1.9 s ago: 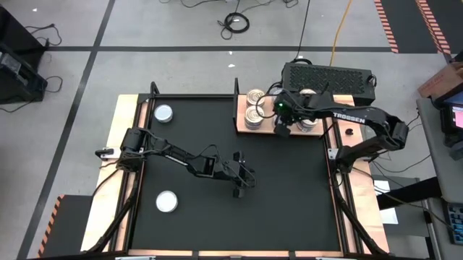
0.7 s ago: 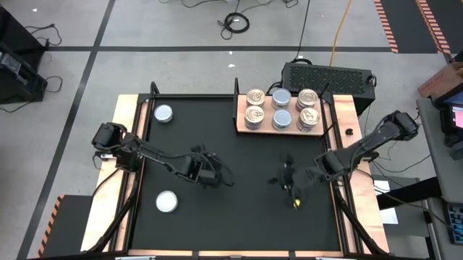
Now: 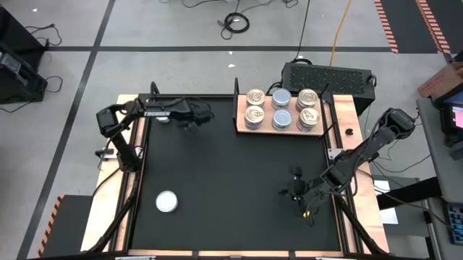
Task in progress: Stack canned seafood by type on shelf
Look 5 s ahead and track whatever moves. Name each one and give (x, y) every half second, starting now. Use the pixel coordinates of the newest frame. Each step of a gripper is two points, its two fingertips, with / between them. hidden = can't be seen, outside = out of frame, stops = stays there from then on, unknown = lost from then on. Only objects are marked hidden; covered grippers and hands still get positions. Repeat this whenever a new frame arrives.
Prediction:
silver can with blue label: (163, 114) (163, 114) (163, 114) (163, 114) hidden (172, 119) hidden (169, 118) (168, 117) (163, 113) (163, 113)
left gripper: (187, 129)/(182, 109) (176, 126)/(170, 106) (171, 124)/(164, 106) (169, 124)/(162, 107) (175, 131)/(169, 113) (179, 129)/(171, 112) (182, 133)/(175, 115) (176, 130)/(166, 110) (178, 131)/(165, 109) (177, 125)/(163, 104) (174, 122)/(162, 103)

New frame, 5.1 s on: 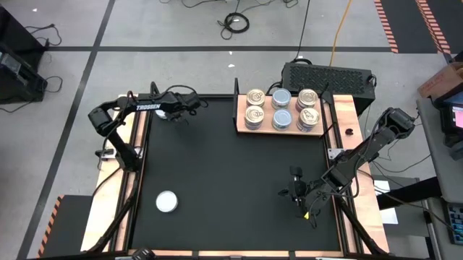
silver can with blue label: (163, 113) (163, 113) (163, 113) hidden (190, 133) (209, 146) (239, 167) (251, 175) stops
left gripper: (174, 122)/(161, 103) (170, 123)/(161, 104) (169, 123)/(161, 105) (170, 129)/(165, 109) (186, 137)/(176, 123) (215, 153)/(200, 142) (245, 175)/(231, 161) (256, 183)/(243, 168) (254, 184)/(239, 168) stops

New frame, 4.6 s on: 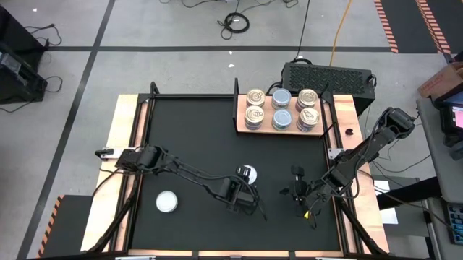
silver can with blue label: (247, 175) (247, 175) (247, 175) (247, 175) (248, 174) (254, 168) (262, 160) (270, 147) (281, 111) (284, 97) (283, 92)
left gripper: (254, 185)/(238, 168) (255, 184)/(239, 167) (255, 184)/(239, 166) (254, 182)/(240, 167) (255, 181)/(241, 166) (260, 175)/(247, 161) (267, 169)/(254, 154) (275, 156)/(262, 141) (285, 121)/(273, 105) (288, 107)/(276, 92) (287, 102)/(275, 87)
right gripper: (280, 193)/(280, 191) (278, 189)/(278, 188) (277, 186)/(277, 184) (276, 185)/(276, 183) (276, 184)/(276, 183) (280, 181)/(280, 180) (286, 177)/(286, 176) (291, 174)/(291, 172) (293, 171)/(293, 170) (297, 162)/(298, 160) (298, 158)/(299, 157)

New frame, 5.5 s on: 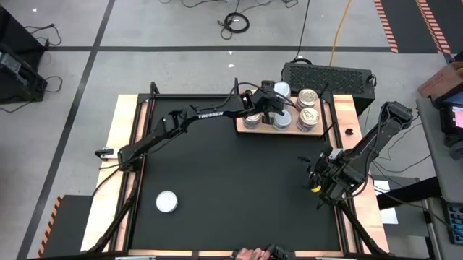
left gripper: (285, 101)/(273, 85) (286, 103)/(274, 86) (286, 104)/(274, 85) (287, 106)/(273, 84) (265, 118)/(255, 101) (240, 132)/(234, 123) (214, 146)/(213, 144) (218, 142)/(217, 140) (221, 137)/(221, 136) stops
right gripper: (298, 158)/(299, 157) (298, 158)/(299, 157) (298, 159)/(299, 158) (298, 160)/(299, 159) (292, 143)/(293, 141) (285, 120)/(285, 118) (278, 98)/(278, 96) (278, 94)/(278, 92) stops

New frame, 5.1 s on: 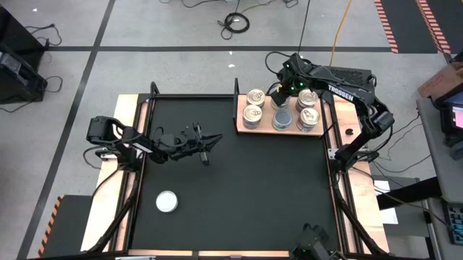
left gripper: (222, 136)/(221, 134) (222, 136)/(221, 134) (227, 142)/(226, 140) (226, 165)/(224, 162) (210, 199)/(205, 192) (198, 213)/(189, 204) (184, 211)/(172, 202) (177, 205)/(161, 201) (175, 210)/(157, 203) (175, 206)/(156, 201) (177, 202)/(159, 196)
right gripper: (277, 94)/(277, 92) (277, 94)/(277, 92) (281, 96)/(281, 94) (281, 127)/(281, 125) (272, 176)/(272, 174) (264, 194)/(264, 192) stops

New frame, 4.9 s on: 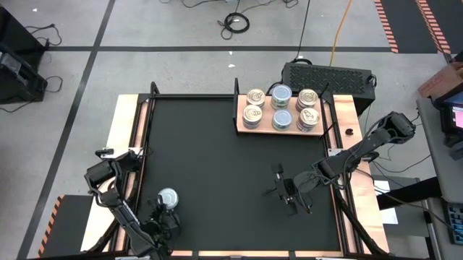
silver can with blue label: (168, 199) (169, 196) (192, 185) (216, 174) (240, 162) (260, 144) (279, 126) (284, 113) stops
left gripper: (177, 202)/(159, 196) (177, 201)/(159, 196) (200, 190)/(183, 183) (224, 180)/(207, 171) (247, 170)/(231, 158) (265, 152)/(251, 139) (283, 135)/(271, 120) (287, 123)/(276, 108) (287, 125)/(275, 109) (287, 128)/(276, 108) (273, 130)/(268, 105)
right gripper: (262, 195)/(262, 193) (262, 195)/(262, 193) (270, 183)/(270, 181) (277, 171)/(277, 169) (285, 159)/(285, 157) (290, 150)/(290, 148) (294, 141)/(295, 139) (296, 139)/(297, 136) (296, 139)/(297, 136) (296, 139)/(297, 136) (294, 143)/(295, 141)

